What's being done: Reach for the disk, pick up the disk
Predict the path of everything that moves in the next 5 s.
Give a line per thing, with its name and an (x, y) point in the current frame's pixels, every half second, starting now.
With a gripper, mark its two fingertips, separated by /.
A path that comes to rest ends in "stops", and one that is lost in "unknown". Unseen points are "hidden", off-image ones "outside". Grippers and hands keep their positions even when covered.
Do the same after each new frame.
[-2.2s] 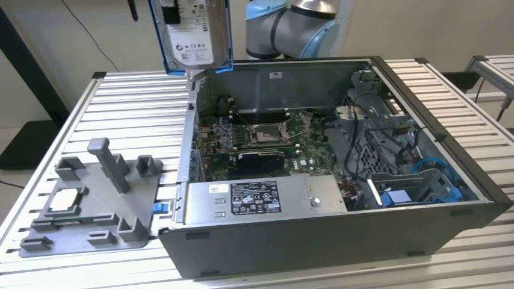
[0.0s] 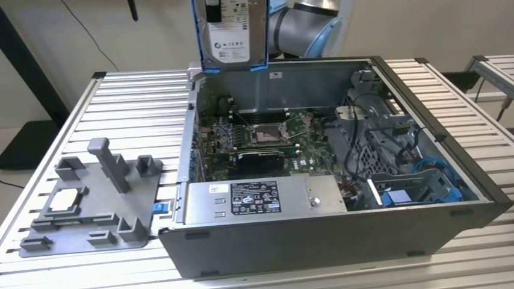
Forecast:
hard disk in blue caddy: (231, 27) (242, 26) (252, 25) (262, 24) (272, 24) (281, 23) (290, 23) (298, 22) (307, 22) (315, 21) (324, 21)
gripper: (214, 22)/(214, 22) (225, 22)/(225, 22) (235, 21)/(235, 21) (245, 21)/(245, 21) (255, 21)/(255, 21) (264, 20)/(264, 20) (273, 20)/(273, 20) (281, 20)/(281, 20) (289, 19)/(289, 19) (298, 19)/(298, 19) (307, 18)/(307, 18)

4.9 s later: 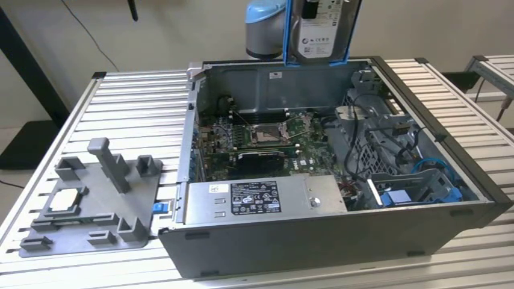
hard disk in blue caddy: (322, 21) (331, 20) (338, 19) (345, 19) (352, 18) (358, 18) (364, 18) (369, 18) (374, 17) stops
gripper: (305, 19)/(305, 19) (314, 18)/(314, 18) (322, 18)/(322, 18) (329, 18)/(329, 18) (336, 17)/(336, 17) (343, 17)/(343, 17) (348, 17)/(348, 17) (354, 17)/(354, 17) (359, 17)/(359, 17) stops

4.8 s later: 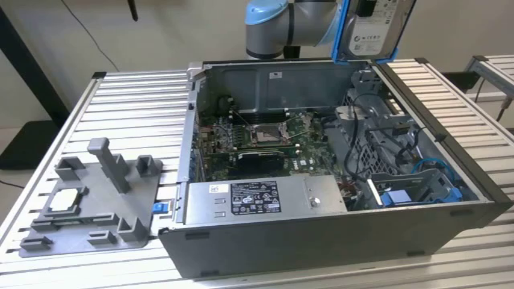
hard disk in blue caddy: (375, 17) (376, 17) (377, 19) (379, 20) (381, 22) (383, 24) (384, 25) (386, 27) (388, 28) (390, 30) (392, 31)
gripper: (359, 17)/(359, 17) (360, 17)/(360, 17) (361, 18)/(361, 18) (363, 20)/(363, 20) (365, 22)/(365, 22) (366, 23)/(366, 23) (367, 24)/(367, 24) (368, 25)/(368, 25) (370, 26)/(370, 26) (372, 28)/(372, 28) (375, 31)/(375, 31)

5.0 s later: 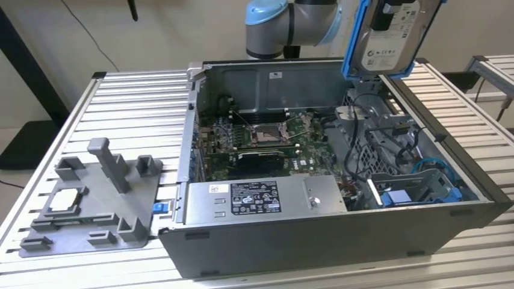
hard disk in blue caddy: (392, 31) (396, 34) (398, 36) (403, 41) (408, 45) (413, 50) (419, 56) (424, 62) (429, 69) (434, 76) (439, 82)
gripper: (375, 31)/(375, 31) (377, 33)/(377, 33) (379, 35)/(379, 35) (383, 39)/(383, 39) (389, 45)/(389, 45) (394, 50)/(394, 50) (398, 55)/(398, 55) (402, 62)/(402, 62) (408, 69)/(408, 69) (413, 75)/(413, 75) (417, 82)/(417, 82)

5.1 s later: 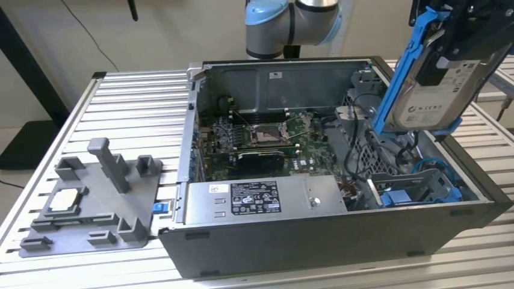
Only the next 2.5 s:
hard disk in blue caddy: (440, 83) (444, 92) (447, 101) (444, 107) (441, 114) (438, 120)
gripper: (418, 83)/(418, 83) (423, 91)/(423, 91) (426, 100)/(426, 100) (423, 107)/(423, 107) (420, 114)/(420, 114) (419, 120)/(419, 120)

